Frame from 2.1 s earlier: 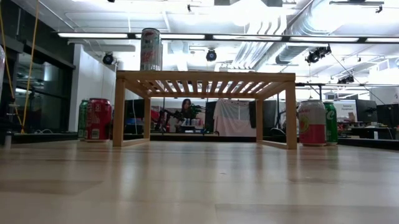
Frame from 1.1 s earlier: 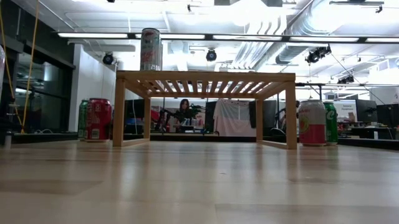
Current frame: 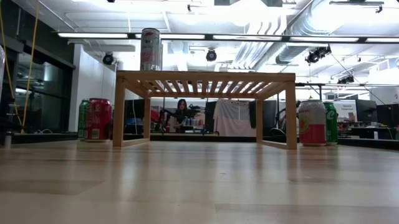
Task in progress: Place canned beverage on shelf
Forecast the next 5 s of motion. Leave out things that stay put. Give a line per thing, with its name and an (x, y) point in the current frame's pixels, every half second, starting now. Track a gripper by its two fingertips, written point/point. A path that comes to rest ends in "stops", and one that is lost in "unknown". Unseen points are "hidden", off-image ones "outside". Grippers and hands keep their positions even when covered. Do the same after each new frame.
tall silver Celsius can: hidden hidden (378, 20) (291, 11) (204, 2) (170, 0) (158, 0) hidden hidden hidden hidden

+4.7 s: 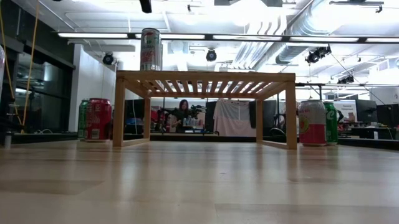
tall silver Celsius can: hidden hidden hidden hidden (206, 1) (177, 5) (153, 17) (146, 31) (143, 41) (145, 42) (146, 43)
robot's right gripper: outside outside outside outside outside outside outside/(140, 9) (131, 15)/(141, 26) (133, 23)/(143, 34) (133, 28)/(146, 39) (136, 28)/(149, 40)

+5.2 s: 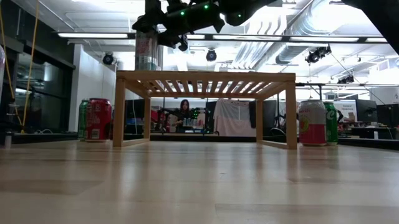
robot's right gripper: (136, 28)/(149, 40) (137, 28)/(150, 39) (138, 28)/(151, 39) (138, 28)/(151, 39) (138, 28)/(151, 39) (138, 28)/(151, 39) (138, 29)/(151, 40) (137, 28)/(154, 42) (136, 24)/(154, 39) (153, 14)/(169, 29) (191, 1)/(201, 17)

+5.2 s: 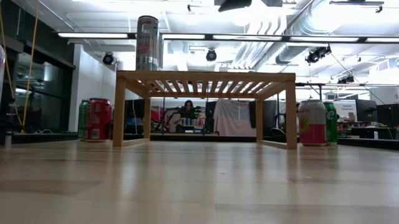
red soda can: (99, 119) (99, 119) (99, 119) (99, 119) (99, 119) (99, 119) (99, 119) (97, 112) (83, 53) hidden hidden
robot's left gripper: outside outside outside (89, 60)/(110, 55) (92, 89)/(113, 87) (94, 102)/(115, 101) (93, 110)/(113, 111) (91, 105)/(106, 105) (76, 48)/(89, 40) outside outside
robot's right gripper: outside/(217, 12) outside/(255, 15) outside/(256, 16) outside/(253, 15) outside/(254, 15) (245, 0)/(254, 15) (245, 0)/(254, 15) (245, 2)/(255, 16) outside/(250, 11) outside/(240, 0) outside

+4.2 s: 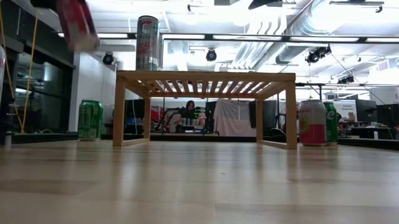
red soda can: (76, 22) hidden hidden hidden hidden hidden hidden hidden (180, 24) (173, 39) (187, 48)
robot's left gripper: (69, 18)/(80, 2) outside outside outside outside outside outside outside outside outside outside
robot's right gripper: outside/(248, 10) outside outside outside outside outside outside outside/(217, 17) (171, 11)/(178, 29) (166, 27)/(173, 43) (181, 37)/(187, 52)

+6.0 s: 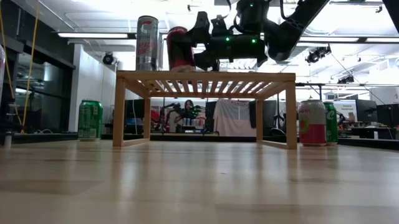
robot's right gripper: (174, 42)/(181, 57) (174, 45)/(182, 60) (173, 47)/(182, 62) (172, 54)/(184, 72) (180, 44)/(189, 61) (205, 16)/(212, 38) outside/(211, 6) (185, 14)/(196, 31) (176, 29)/(187, 46) (173, 37)/(185, 52) (173, 35)/(184, 48)

